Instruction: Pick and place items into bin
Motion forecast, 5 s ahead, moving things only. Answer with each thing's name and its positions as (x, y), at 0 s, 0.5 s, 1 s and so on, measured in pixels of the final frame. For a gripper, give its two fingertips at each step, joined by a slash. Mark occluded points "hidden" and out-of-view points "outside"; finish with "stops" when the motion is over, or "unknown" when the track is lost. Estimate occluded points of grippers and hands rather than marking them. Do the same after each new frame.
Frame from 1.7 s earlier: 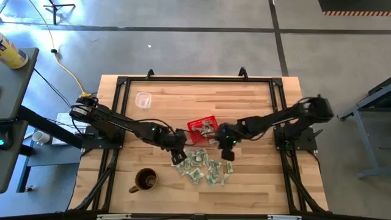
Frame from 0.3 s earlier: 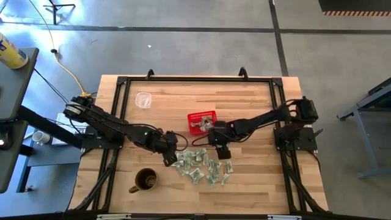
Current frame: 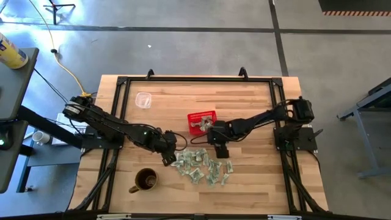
small pale green packet: (178, 163) (178, 163) (178, 163) (179, 163) hidden (181, 153) hidden hidden hidden hidden (202, 123)
robot's left gripper: (170, 145)/(173, 152) (169, 144)/(172, 150) (171, 146)/(173, 153) (178, 158)/(178, 165) (175, 157)/(176, 167) (169, 150)/(169, 152) (189, 122)/(189, 124) (179, 149)/(173, 157) (175, 146)/(171, 151) (187, 128)/(186, 129) (198, 118)/(198, 125)
robot's right gripper: (215, 146)/(214, 137) (218, 148)/(218, 147) (203, 126)/(203, 123) (214, 127)/(215, 115) (231, 134)/(235, 123) (231, 131)/(236, 121) (236, 132)/(240, 121) (236, 131)/(241, 120) (236, 132)/(241, 121) (237, 131)/(242, 121) (239, 131)/(244, 120)

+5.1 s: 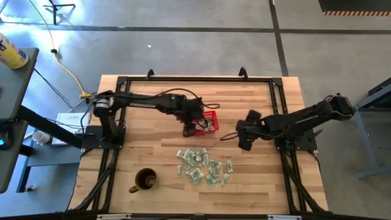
small pale green packet: (230, 167) (230, 167) hidden hidden (203, 122) (206, 123) stops
small pale green packet: (187, 153) (187, 153) (187, 153) (187, 153) (187, 153) (187, 153) hidden hidden hidden hidden (196, 125)
robot's left gripper: (193, 119)/(195, 129) (173, 137)/(174, 146) (168, 140)/(169, 148) (167, 137)/(168, 145) (171, 134)/(175, 141) (177, 144)/(178, 154) (182, 149)/(181, 155) (168, 134)/(168, 136) (194, 112)/(196, 116) (200, 118)/(202, 126) (184, 132)/(186, 140)
robot's right gripper: (238, 136)/(242, 125) (229, 160)/(235, 153) (225, 170)/(232, 164) (234, 145)/(235, 144) (210, 118)/(210, 118) (209, 123)/(210, 111) (222, 120)/(226, 106) (240, 126)/(249, 116) (231, 131)/(238, 121) (237, 150)/(235, 136) (239, 179)/(228, 167)

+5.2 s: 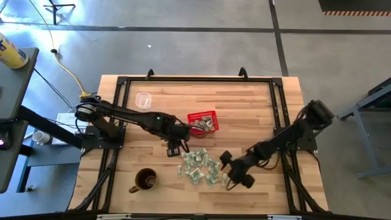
small pale green packet: (224, 180) hidden hidden (219, 178) (219, 180) (218, 182) (218, 182) (218, 182) (216, 180) (213, 176) (209, 154)
robot's left gripper: (177, 135)/(178, 143) (166, 140)/(167, 149) stops
robot's right gripper: (232, 183)/(221, 171) (224, 183)/(219, 172) (225, 186)/(221, 173) (228, 183)/(225, 174) (224, 181)/(223, 176) (221, 189)/(217, 177) (222, 187)/(219, 178) (224, 191)/(219, 180) (221, 187)/(218, 178) (222, 174)/(222, 174) (208, 150)/(208, 149)

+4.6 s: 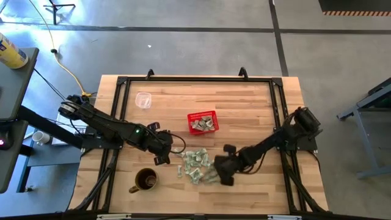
small pale green packet: (213, 175) (209, 149) (205, 123) (208, 122) stops
small pale green packet: (214, 169) (219, 164) (225, 159) stops
small pale green packet: (179, 153) (179, 153) (179, 153) (179, 153) (179, 153) (179, 153) (181, 153) hidden hidden hidden (202, 126)
robot's left gripper: (166, 140)/(168, 148) (165, 139)/(167, 147) (169, 138)/(171, 146) (172, 142)/(171, 150) (178, 151)/(175, 158) (183, 142)/(182, 150) (181, 144)/(178, 157) (181, 151)/(178, 158) (180, 137)/(180, 139) (203, 114)/(204, 120) (189, 123)/(190, 131)
robot's right gripper: (220, 168)/(220, 168) (207, 147)/(208, 147) (206, 130)/(207, 129) (208, 129)/(211, 120) (221, 138)/(225, 129) (222, 139)/(227, 130) (223, 137)/(227, 128) (225, 137)/(229, 128) (229, 135)/(233, 126) (239, 138)/(243, 128) (231, 149)/(230, 139)

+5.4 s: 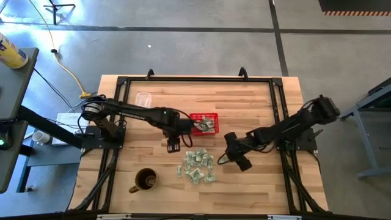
green ceramic mug: (145, 180) (145, 180) (145, 180) (146, 179) (147, 175) (144, 173) (130, 194) stops
small pale green packet: (225, 159) hidden hidden (206, 122) stops
robot's left gripper: (175, 133)/(176, 141) (168, 132)/(170, 140) (168, 142)/(170, 149) (174, 146)/(174, 154) (180, 167)/(175, 175) (179, 160)/(175, 167) (177, 158)/(173, 164) (173, 160)/(168, 165) (165, 146)/(162, 153) (147, 177)/(150, 182) (134, 209)/(139, 215)
robot's right gripper: (230, 161)/(225, 152) (225, 158)/(223, 153) (220, 132)/(220, 131) (202, 119)/(203, 115) (217, 125)/(218, 114) (218, 127)/(220, 116) (218, 126)/(220, 115) (219, 125)/(221, 114) (221, 123)/(223, 113) (220, 121)/(221, 110) (215, 115)/(218, 104)

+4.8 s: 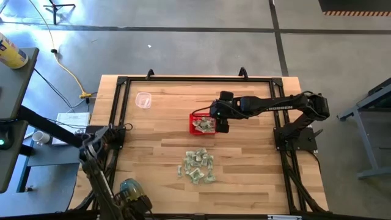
robot's left gripper: (136, 208)/(138, 212) (121, 213)/outside (123, 205)/(133, 213) (131, 198)/(140, 203) (136, 198)/(147, 201) (152, 193)/(163, 196) (156, 183)/(163, 184) (147, 187)/(155, 190) (127, 184)/(143, 190) (135, 178)/(148, 182) (128, 179)/(141, 183)
robot's right gripper: (215, 118)/(217, 107) (215, 111)/(218, 100) (214, 107)/(218, 97) (217, 108)/(220, 98) (225, 111)/(227, 100) (225, 111)/(227, 100) (221, 110)/(223, 100) (216, 111)/(218, 101) (214, 111)/(216, 100) stops

